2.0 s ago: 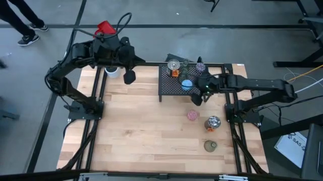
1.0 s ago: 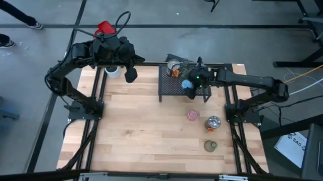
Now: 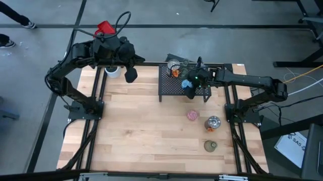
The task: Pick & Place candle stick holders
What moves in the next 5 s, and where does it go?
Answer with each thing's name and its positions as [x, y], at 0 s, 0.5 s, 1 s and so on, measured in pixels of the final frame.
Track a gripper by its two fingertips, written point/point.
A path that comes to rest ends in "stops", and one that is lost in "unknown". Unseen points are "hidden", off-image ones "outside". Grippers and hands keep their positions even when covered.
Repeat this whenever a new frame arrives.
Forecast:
blue candle holder: [187, 85] [188, 86] [196, 83] [203, 80] [207, 77] [205, 75] [203, 75] [202, 76] stops
robot's right gripper: [184, 88]/[189, 81] [186, 89]/[191, 82] [193, 86]/[199, 80] [202, 83]/[208, 77] [204, 78]/[212, 73] [201, 77]/[208, 73] [200, 76]/[208, 72] [199, 77]/[208, 74] stops

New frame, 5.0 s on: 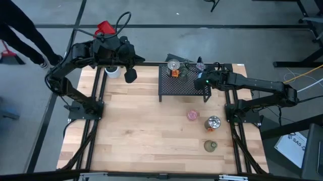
robot's right gripper: [199, 79]/[207, 76] [198, 79]/[208, 76] [196, 77]/[207, 73] [200, 82]/[207, 79] [205, 88]/[207, 86] [207, 90]/[207, 89] [205, 86]/[205, 86] [205, 83]/[205, 83] [204, 83]/[204, 83] [201, 88]/[201, 88] [199, 90]/[199, 90]

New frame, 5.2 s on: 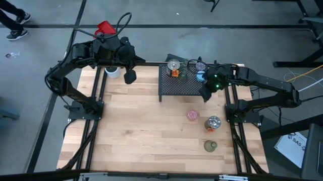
robot's right gripper: [199, 91]/[199, 91] [200, 99]/[200, 99] [198, 96]/[198, 96] [194, 87]/[194, 87] [186, 73]/[186, 73] [184, 71]/[184, 71] [185, 71]/[185, 71] stops

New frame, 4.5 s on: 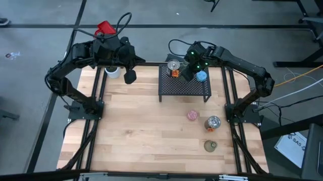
robot's right gripper: [187, 71]/[187, 71] [187, 71]/[187, 71] [188, 69]/[188, 69] [191, 76]/[191, 76] [206, 87]/[206, 87] [209, 101]/[209, 101] [208, 110]/[208, 110] [208, 118]/[207, 111] [210, 122]/[208, 112] [214, 125]/[212, 114] [217, 127]/[214, 115]

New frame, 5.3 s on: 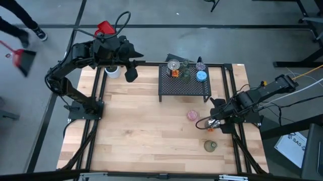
robot's right gripper: [218, 128]/[215, 116] [218, 129]/[215, 117] [218, 129]/[216, 116] [215, 130]/[212, 117] [212, 131]/[209, 118] [210, 130]/[207, 117] [213, 128]/[211, 115] [217, 129]/[214, 115] [217, 130]/[214, 117] [214, 130]/[212, 117] [214, 131]/[212, 118]

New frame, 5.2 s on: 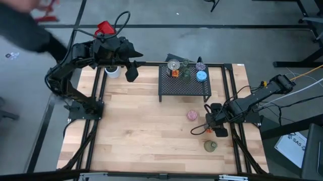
silver candle holder with orange tag: [211, 124] [210, 124] [207, 121] [203, 112] [199, 100] [198, 94] [197, 91] [197, 87] [197, 86] stops
robot's right gripper: [214, 130]/[212, 118] [212, 130]/[211, 119] [208, 127]/[208, 116] [206, 118]/[209, 107] [199, 105]/[203, 95] [196, 91]/[203, 82] [197, 89]/[203, 81] [196, 89]/[203, 80] stops

